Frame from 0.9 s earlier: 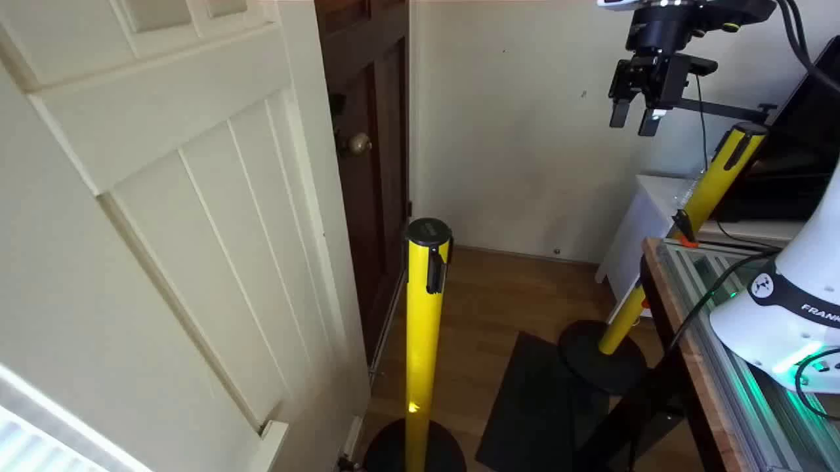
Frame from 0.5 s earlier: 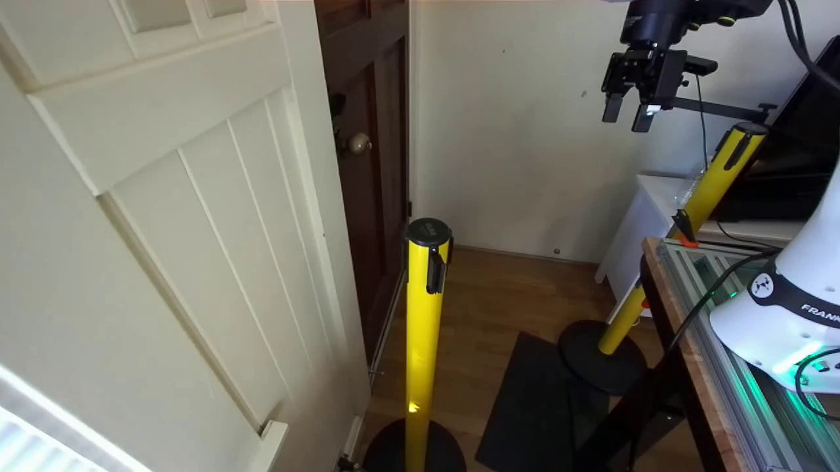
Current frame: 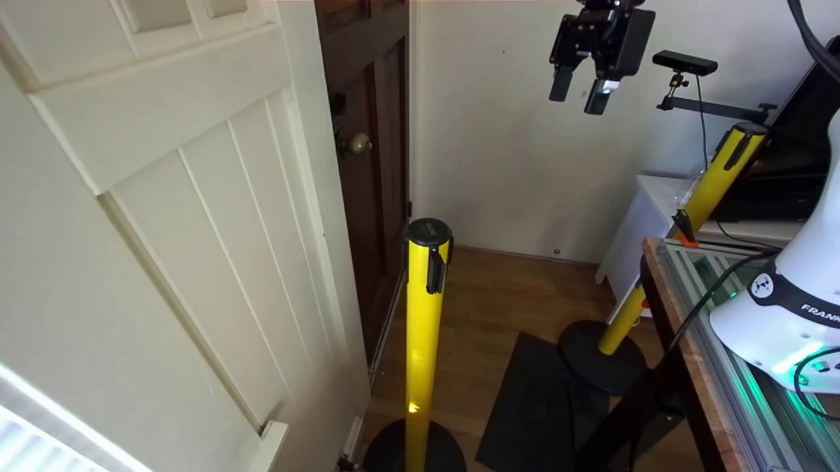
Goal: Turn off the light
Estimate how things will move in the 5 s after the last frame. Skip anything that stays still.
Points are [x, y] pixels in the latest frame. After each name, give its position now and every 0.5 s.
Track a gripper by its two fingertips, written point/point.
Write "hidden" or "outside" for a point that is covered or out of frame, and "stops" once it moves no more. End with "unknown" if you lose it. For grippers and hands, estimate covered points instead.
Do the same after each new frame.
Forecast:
gripper: [558, 100]/[591, 113] [464, 55]/[480, 71] [388, 17]/[376, 20] outside outside outside outside outside outside outside outside

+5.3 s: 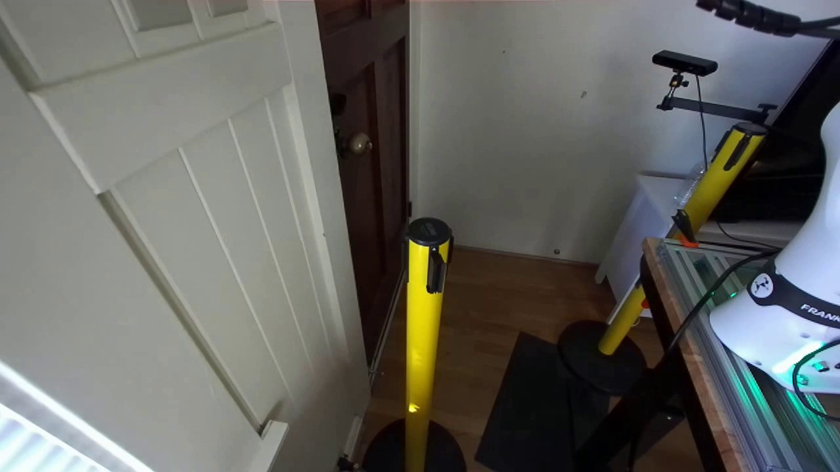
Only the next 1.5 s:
gripper: outside outside [267, 49]/[234, 64] outside

